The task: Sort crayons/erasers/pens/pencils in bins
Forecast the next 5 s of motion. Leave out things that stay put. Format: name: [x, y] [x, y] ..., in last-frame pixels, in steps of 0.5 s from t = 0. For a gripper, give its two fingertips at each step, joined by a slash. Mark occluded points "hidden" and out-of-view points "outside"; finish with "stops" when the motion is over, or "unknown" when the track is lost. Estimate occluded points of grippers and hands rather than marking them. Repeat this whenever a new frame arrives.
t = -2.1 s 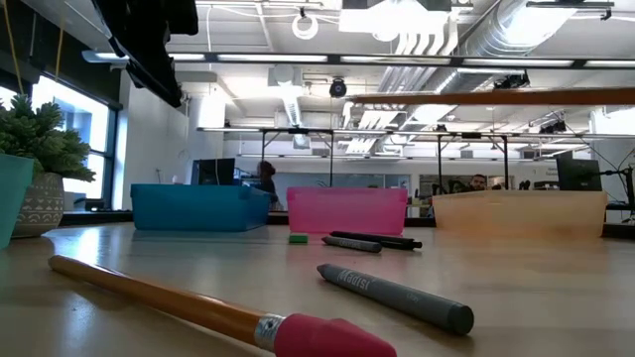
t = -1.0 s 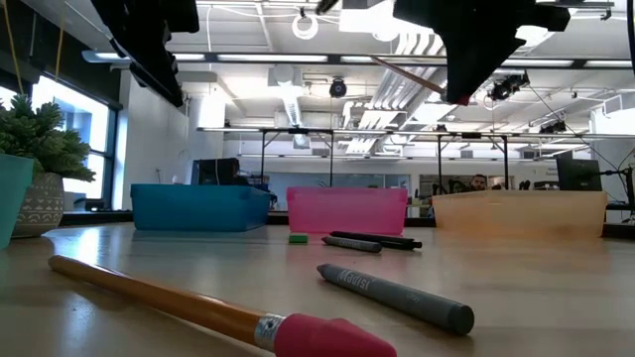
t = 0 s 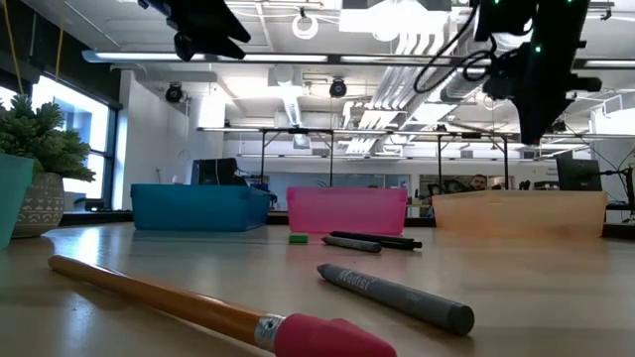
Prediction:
orange pencil with pink eraser cap: [491, 133] [501, 167] hidden hidden hidden hidden hidden hidden hidden hidden hidden
robot's left gripper: [245, 56]/[249, 42] [245, 56]/[251, 42] [245, 57]/[251, 42] [242, 61]/[248, 46] [239, 70]/[244, 56] [242, 92]/[254, 76] [260, 46]/[273, 25] [265, 57]/[283, 38] [273, 114]/[294, 99] [268, 158]/[296, 148] [266, 209]/[298, 203]
robot's right gripper: [530, 145]/[531, 145] [544, 175]/[544, 175] [562, 196]/[562, 196] [565, 207]/[566, 206] [560, 207]/[570, 204] [505, 161]/[515, 161] [475, 127]/[485, 128] stops

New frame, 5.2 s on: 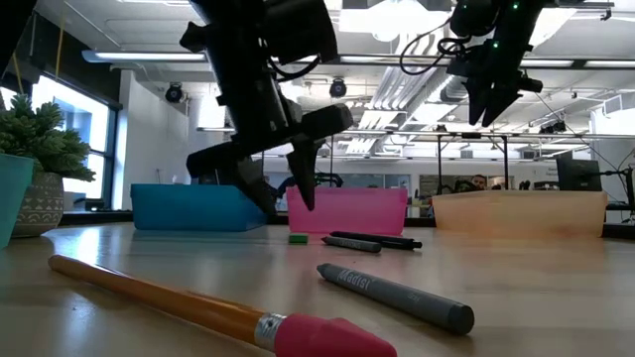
green eraser: [298, 239] [298, 239] [297, 239] [287, 239] [283, 239] [257, 241] [250, 242] [240, 242] [215, 241] [206, 241] [205, 241]
robot's left gripper: [276, 215]/[309, 207] [281, 231]/[314, 224] [269, 243]/[300, 242] [264, 250]/[282, 251] [260, 253]/[279, 253] [255, 238]/[273, 237] [253, 239]/[267, 237] [238, 240]/[258, 239] [204, 237]/[219, 241] [212, 238]/[222, 240] [219, 222]/[228, 221]

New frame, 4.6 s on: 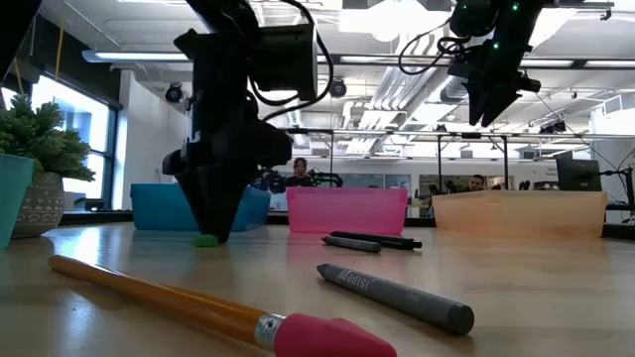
green eraser: [205, 241] [204, 241] [204, 241] [204, 241] [204, 241] [204, 241] [204, 241] [209, 241] [219, 221] [234, 168] [223, 150]
robot's left gripper: [209, 239]/[219, 240] [228, 205]/[236, 203] [232, 144]/[233, 136] [218, 143]/[191, 136] [225, 191]/[184, 193] [227, 225]/[186, 227] [225, 242]/[187, 244] [208, 244]/[197, 244] [209, 234]/[200, 235] [234, 169]/[230, 168] [221, 139]/[222, 139]
robot's right gripper: [473, 127]/[484, 128] [474, 127]/[484, 128] [474, 127]/[483, 128] [473, 127]/[483, 129] [472, 127]/[483, 129] [469, 125]/[480, 128] [465, 122]/[476, 125] [456, 112]/[467, 116] [455, 106]/[466, 110] [459, 107]/[469, 111] [451, 103]/[459, 108]

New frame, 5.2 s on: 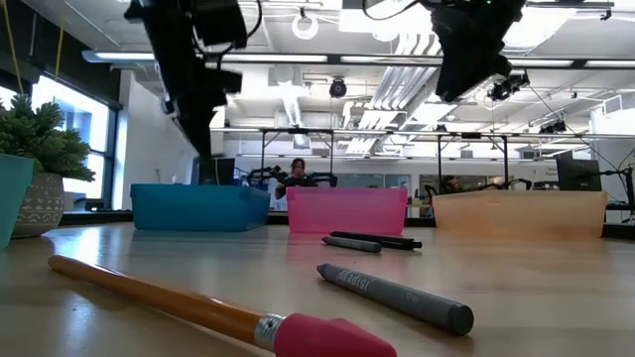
green eraser: [210, 157] [210, 168] [209, 178] hidden hidden hidden hidden hidden hidden hidden hidden
robot's left gripper: [206, 156]/[207, 156] [209, 173]/[211, 173] [206, 175]/[209, 175] [204, 176]/[213, 174] [208, 148]/[214, 145] [207, 128]/[212, 124] [212, 123]/[216, 117] [200, 115]/[206, 104] [194, 85]/[199, 63] [165, 34]/outside [151, 9]/outside
robot's right gripper: [438, 97]/[446, 102] [402, 81]/[414, 89] [361, 95]/[373, 105] [344, 85]/[356, 96] [356, 67]/[367, 77] [424, 94]/[434, 101] [520, 123]/[519, 132] outside/[632, 143] outside outside outside

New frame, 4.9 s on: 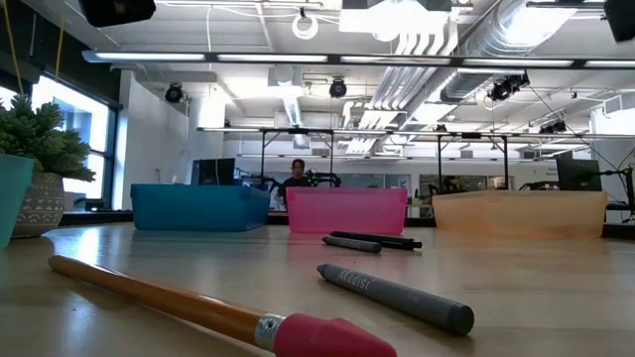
black pen: hidden hidden hidden [633, 258] [632, 253] [616, 214] [587, 144] [511, 43] [481, 1] hidden hidden
robot's left gripper: [151, 9]/outside [156, 12]/outside [156, 12]/outside [152, 18]/outside [119, 23]/outside [121, 31]/outside [149, 76]/[127, 45] outside outside outside outside
robot's right gripper: outside outside outside outside outside outside outside [520, 56]/[521, 60] outside outside outside

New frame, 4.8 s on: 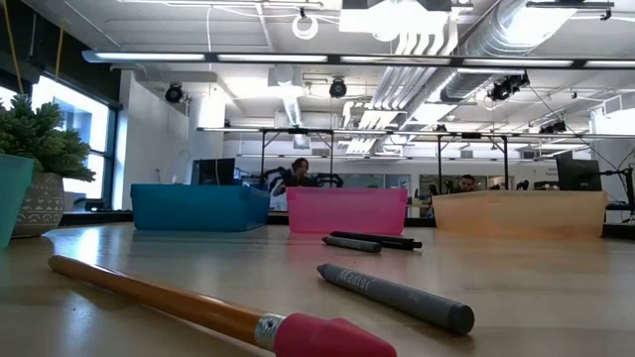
robot's left gripper: outside outside outside outside [105, 7]/[104, 4] outside outside outside outside [120, 81]/[125, 64] [232, 60]/[236, 45]
robot's right gripper: outside outside outside outside [333, 16]/[346, 36] [333, 33]/[344, 50] [343, 42]/[353, 58] [352, 49]/[361, 64] [356, 54]/[366, 68] [388, 84]/[397, 94] [413, 117]/[423, 120]

